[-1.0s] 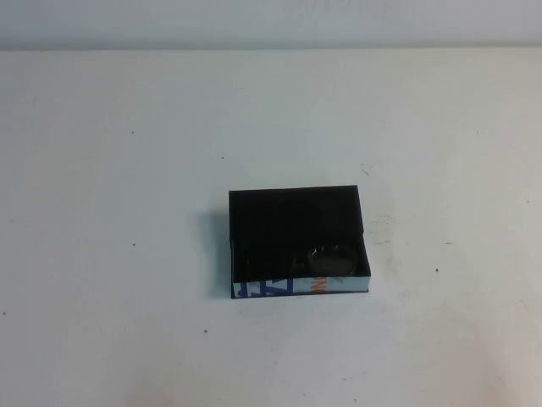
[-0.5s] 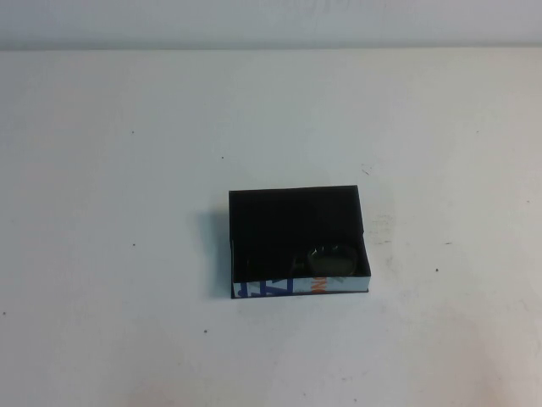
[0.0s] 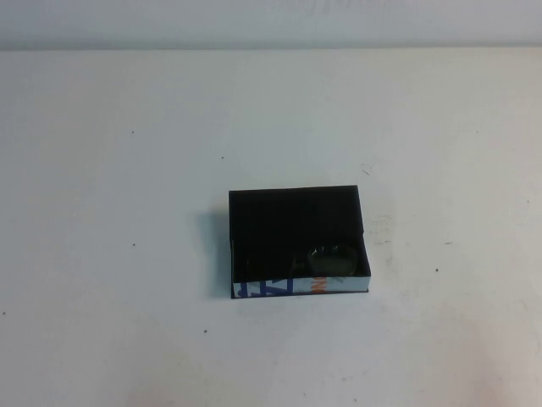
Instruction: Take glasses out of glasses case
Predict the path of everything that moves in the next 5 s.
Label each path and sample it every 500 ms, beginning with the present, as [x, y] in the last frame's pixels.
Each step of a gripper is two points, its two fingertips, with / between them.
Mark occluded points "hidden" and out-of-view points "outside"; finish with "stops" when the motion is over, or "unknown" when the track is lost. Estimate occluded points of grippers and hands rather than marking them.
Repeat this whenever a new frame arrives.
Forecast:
black-framed glasses: [301, 263] [301, 263] [301, 263] [301, 264] [302, 269] [303, 274] [303, 274] [303, 274] [303, 275] [303, 274] [303, 258]
black robot gripper: outside outside outside [454, 297]/[408, 258] [364, 294]/[337, 273] [322, 278]/[313, 259] [321, 278]/[315, 260] [325, 277]/[318, 260] [324, 281]/[316, 264] [320, 286]/[314, 270] [318, 280]/[312, 263]

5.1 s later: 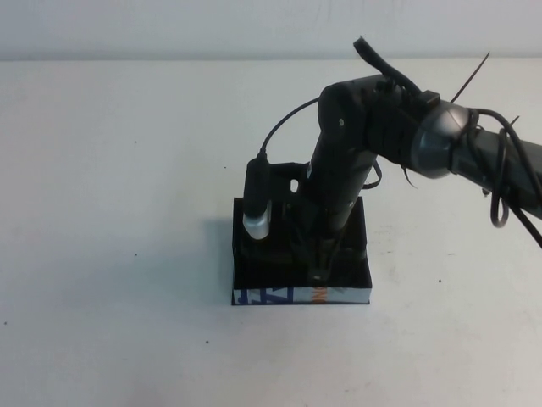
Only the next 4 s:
black-framed glasses: [302, 254] [363, 266] [423, 279] [460, 287] stops
black robot gripper: [318, 279]/[312, 261] [370, 280]/[360, 254] [422, 281]/[408, 247] [453, 282]/[437, 242] outside outside outside outside outside

